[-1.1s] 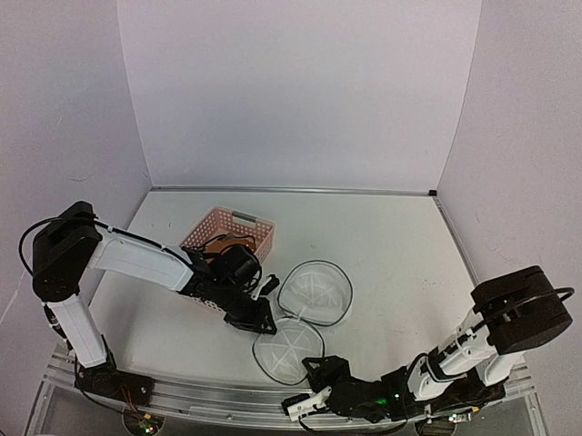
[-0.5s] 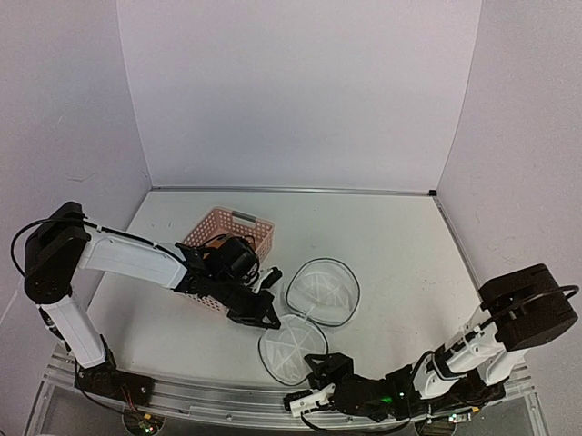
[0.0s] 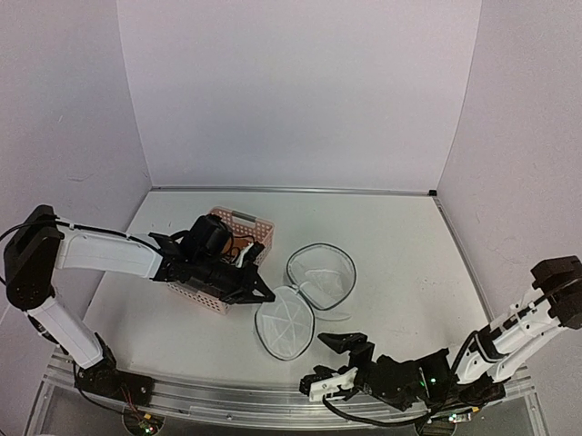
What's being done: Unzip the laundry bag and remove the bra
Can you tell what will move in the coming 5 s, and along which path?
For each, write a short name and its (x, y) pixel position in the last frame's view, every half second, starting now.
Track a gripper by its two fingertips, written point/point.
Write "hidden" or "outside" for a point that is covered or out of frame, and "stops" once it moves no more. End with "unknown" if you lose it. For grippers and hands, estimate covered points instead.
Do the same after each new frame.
white mesh laundry bag: (305, 300) (304, 288) (297, 286) (296, 285) (296, 283) (293, 281) (287, 278) (282, 284) (283, 290) (282, 299) (280, 310)
robot's left gripper: (273, 299)/(274, 299) (276, 287)/(276, 286) (273, 283)/(273, 282) (270, 286)/(270, 286) (266, 292)/(273, 281) (257, 282)/(271, 262) (231, 256)/(253, 240) (223, 258)/(247, 244) (218, 259)/(241, 245) (218, 262)/(241, 249) (222, 269)/(246, 257)
robot's right gripper: (315, 367)/(320, 335) (300, 367)/(310, 333) (280, 348)/(297, 321) (288, 326)/(294, 316) (293, 317)/(293, 317) (300, 301)/(300, 301) (293, 288)/(293, 287) (289, 270)/(289, 270) (293, 266)/(294, 266) (284, 280)/(294, 274) (291, 274)/(305, 265)

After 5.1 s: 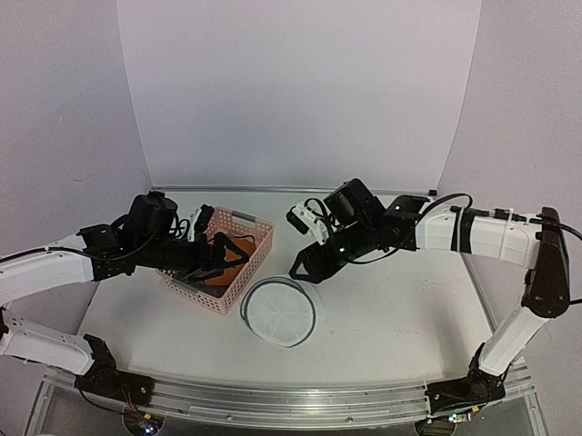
white mesh laundry bag: (280, 312) (280, 312) (284, 306) (298, 289) (308, 280) stops
robot's left gripper: (223, 270)/(247, 258) (225, 274)/(250, 263) (226, 274)/(250, 263) (227, 276)/(252, 265) (227, 276)/(252, 265) (229, 275)/(253, 263) (229, 276)/(254, 266) (220, 250)/(249, 244) (185, 215)/(216, 208) (144, 221)/(172, 209) (129, 242)/(151, 231)
robot's right gripper: (291, 276)/(306, 266) (286, 294)/(301, 283) (293, 292)/(293, 292) (314, 269)/(314, 269) (319, 273)/(320, 273) (321, 276)/(327, 281) (322, 257)/(335, 268) (341, 233)/(368, 240) (398, 219)/(428, 230) (424, 235)/(451, 245) (438, 245)/(461, 256)

